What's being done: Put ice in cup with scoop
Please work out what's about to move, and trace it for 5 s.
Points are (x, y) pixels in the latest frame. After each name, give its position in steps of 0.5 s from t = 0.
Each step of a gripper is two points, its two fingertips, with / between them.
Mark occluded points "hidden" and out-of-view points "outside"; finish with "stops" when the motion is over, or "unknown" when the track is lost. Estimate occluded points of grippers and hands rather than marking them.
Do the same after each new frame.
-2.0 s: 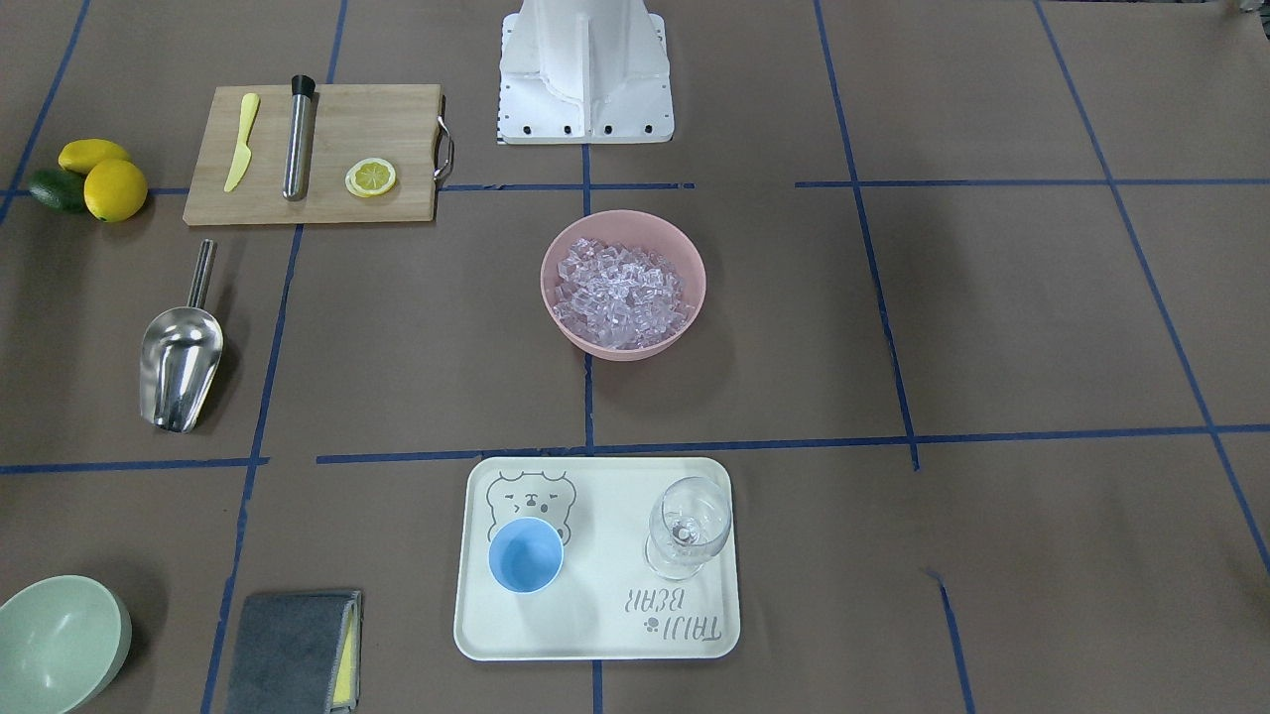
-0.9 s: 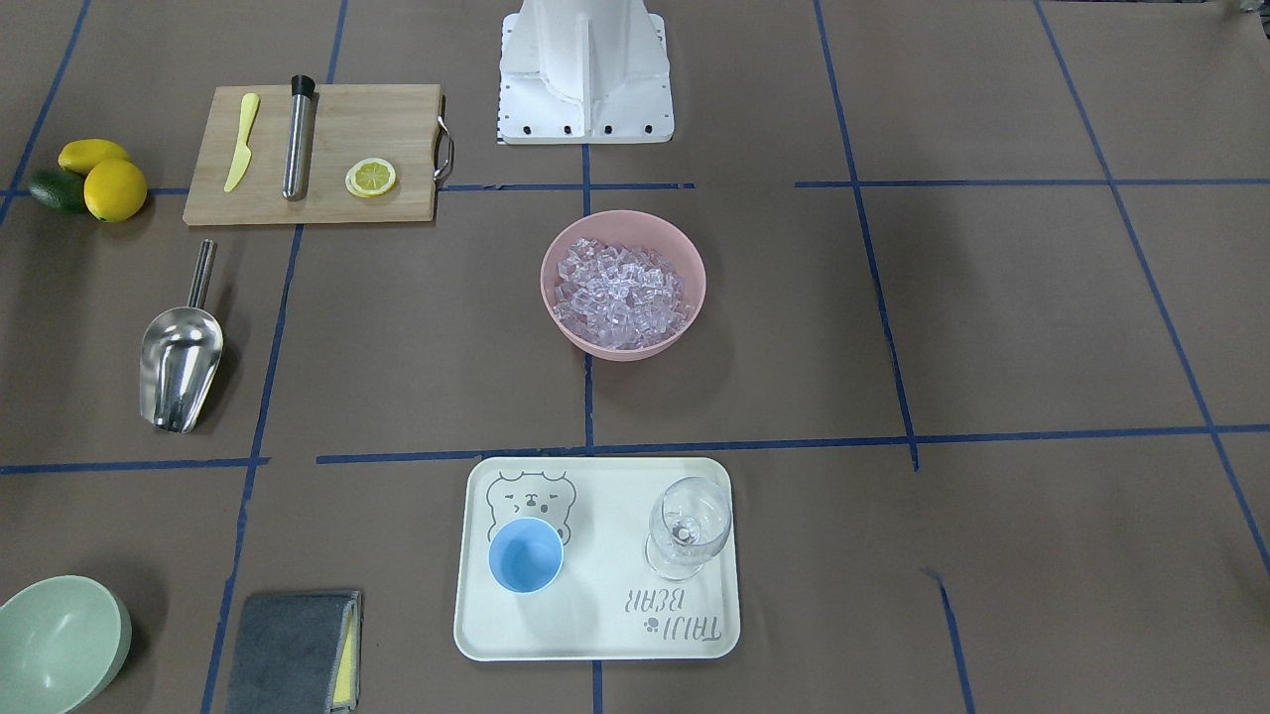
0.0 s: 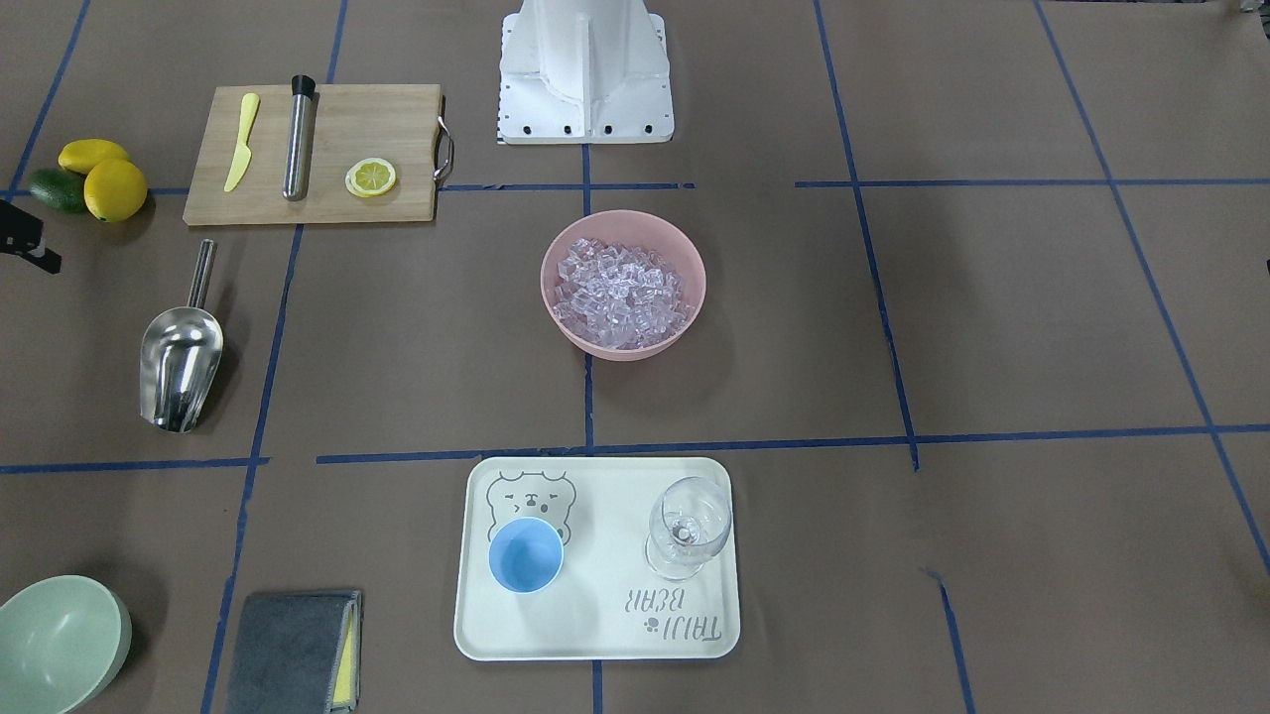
metal scoop: (185, 349) (185, 349) (185, 349) (185, 349) (185, 349) (188, 348) (193, 347) (203, 326) (228, 306) (295, 287) (403, 252)
robot's left gripper: outside/(1268, 269) outside/(1233, 275) outside/(1230, 278) outside/(1230, 278) outside/(1230, 277) outside/(1232, 277) outside/(1234, 276) outside/(1226, 275) (1148, 326)/(1075, 273) (947, 329)/(897, 263) (841, 336)/(806, 268)
robot's right gripper: (93, 261)/(18, 279) (203, 258)/(132, 267) (240, 266)/(170, 270) (249, 270)/(180, 269) (244, 273)/(179, 271) (237, 282)/(198, 282) (229, 276)/(214, 276) (217, 249)/(201, 253) (222, 240)/(206, 248) (290, 221)/(276, 232) (361, 206)/(349, 218)

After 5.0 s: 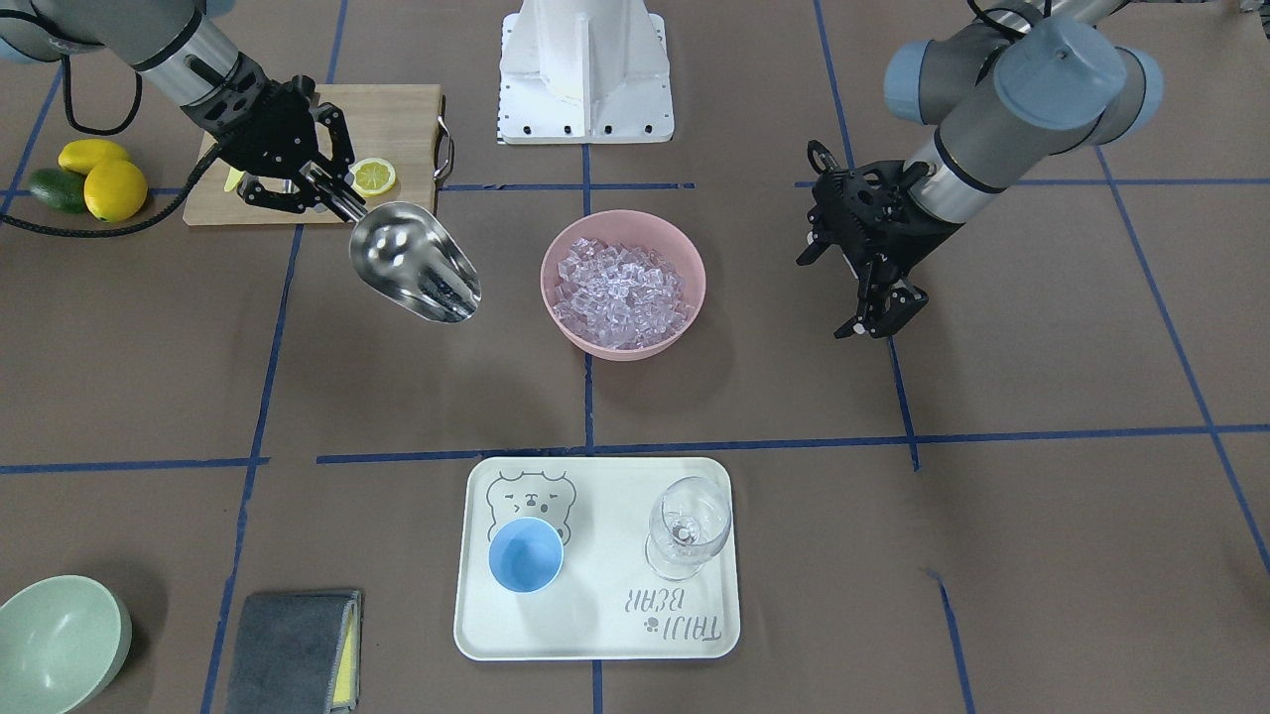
metal scoop: (403, 252) (457, 237) (501, 223) (516, 211) (532, 198) (540, 205) (549, 212) (555, 219) (558, 224) (560, 230) (565, 239)
robot's left gripper: (841, 336)/(806, 268) (827, 351)/(799, 285) (803, 349)/(782, 285) (769, 338)/(755, 276) (742, 327)/(732, 266) (726, 324)/(718, 263) stops
robot's right gripper: (361, 206)/(349, 218) (404, 201)/(392, 213) (439, 165)/(426, 175) (440, 145)/(429, 155) (450, 145)/(441, 155) (453, 142)/(445, 153) (466, 142)/(458, 154) (474, 152)/(467, 164) (472, 162)/(465, 175) (482, 168)/(476, 181) (491, 184)/(485, 196)

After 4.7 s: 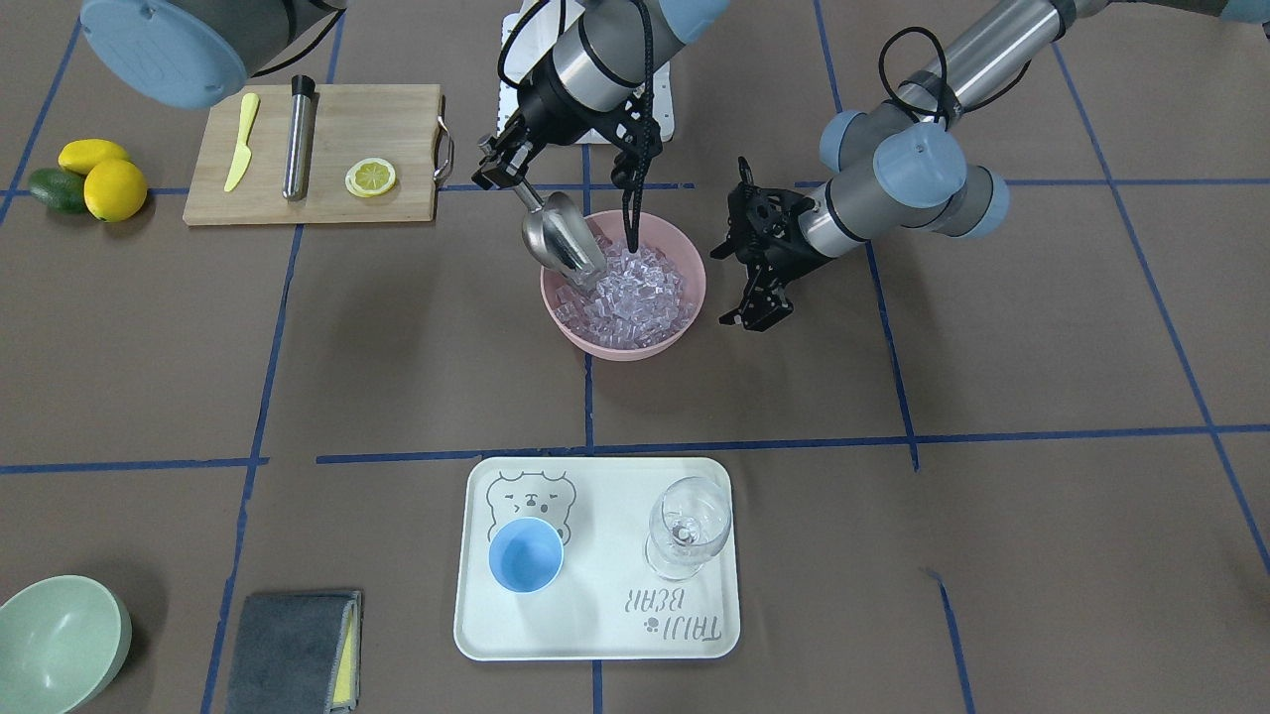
metal scoop: (562, 232) (567, 244) (570, 254) (563, 262) (557, 269) (553, 271) (552, 265) (550, 259) (547, 257) (539, 269) (527, 294)
robot's right gripper: (488, 173)/(482, 185) (491, 193)/(486, 205) (482, 212)/(477, 224) (472, 234)/(467, 247) (468, 240)/(463, 254) (468, 242)/(463, 256) (461, 233)/(456, 247) (457, 231)/(452, 246) (452, 234)/(446, 249) (444, 239)/(437, 255) (442, 250)/(431, 264)

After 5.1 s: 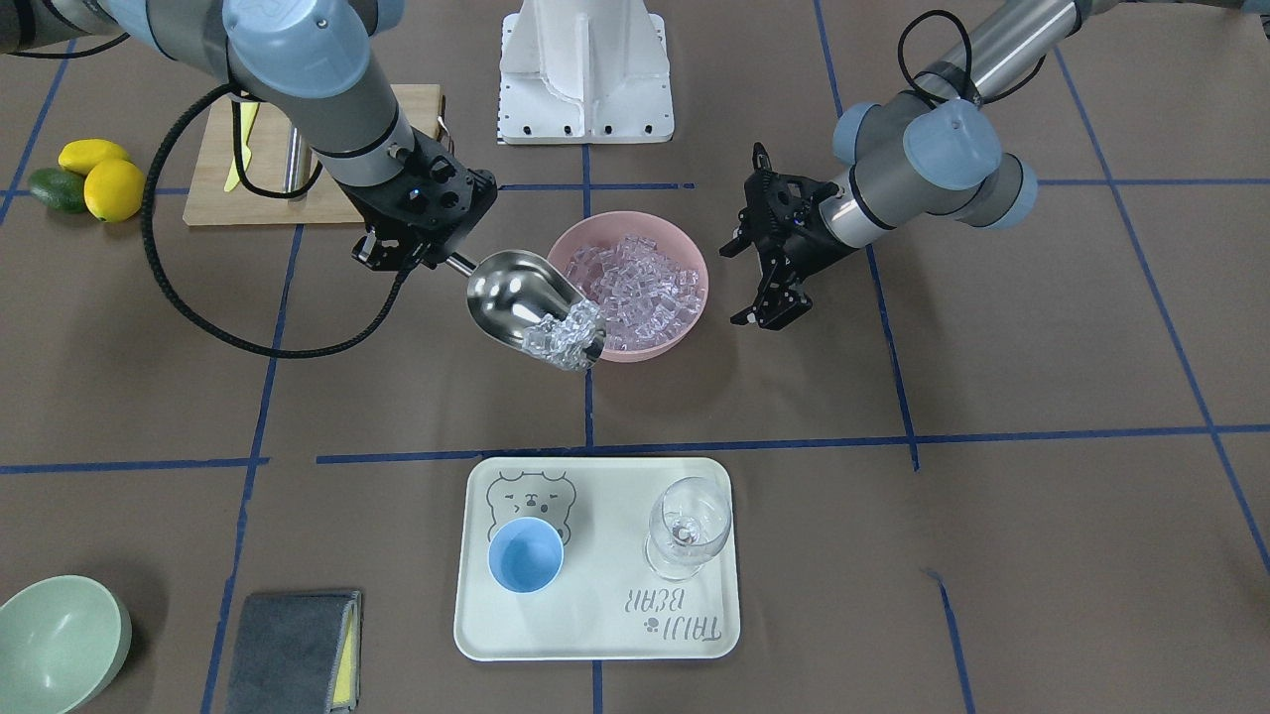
metal scoop: (524, 301) (487, 414) (479, 460) (478, 475) (478, 482) (477, 486) (475, 489) (473, 491) (434, 480) (378, 462) (260, 419)
robot's left gripper: (735, 321)/(725, 258) (739, 320)/(728, 257) (739, 320)/(728, 257) (739, 320)/(728, 257) (739, 320)/(728, 258) (739, 320)/(728, 257) (739, 320)/(728, 257) (739, 320)/(728, 257) (743, 322)/(732, 259) (804, 351)/(782, 288) (948, 385)/(907, 324)
robot's right gripper: (437, 259)/(424, 272) (432, 321)/(416, 332) (436, 365)/(419, 375) (425, 366)/(408, 376) (425, 372)/(408, 382) (420, 377)/(402, 388) (400, 372)/(383, 384) (385, 375)/(368, 388) (382, 365)/(364, 378) (346, 349)/(326, 358) (251, 313)/(231, 317)

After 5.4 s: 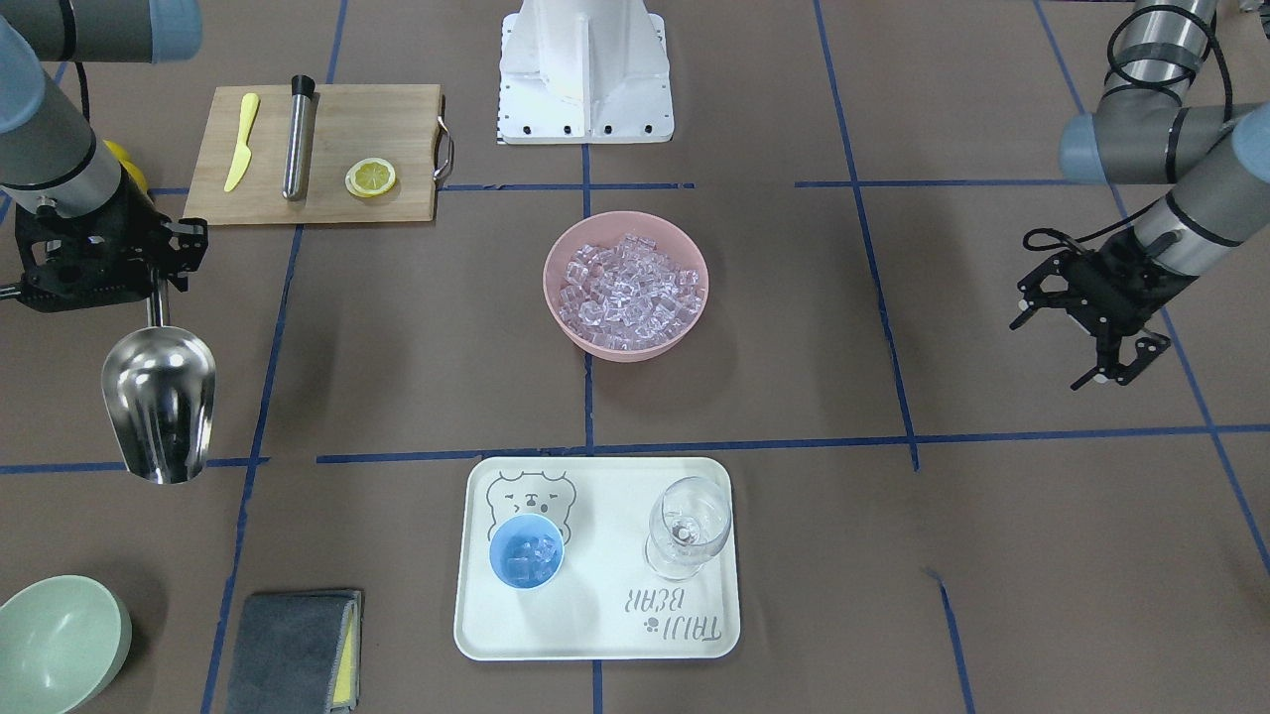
metal scoop: (159, 383) (120, 367) (145, 357) (168, 349) (179, 345) stops
robot's left gripper: (1068, 384)/(1013, 329) (1167, 380)/(1096, 334) (1236, 370)/(1157, 331) (1262, 364)/(1179, 329) (1263, 364)/(1179, 329) (1263, 363)/(1179, 328) (1263, 355)/(1178, 321) outside/(1223, 315) outside outside outside
robot's right gripper: (186, 286)/(165, 289) (157, 279)/(138, 281) (194, 279)/(176, 279) (210, 272)/(193, 273) (220, 267)/(204, 268) (223, 267)/(207, 267) (242, 266)/(190, 264) (238, 265)/(168, 264) (130, 284)/(52, 287) outside outside

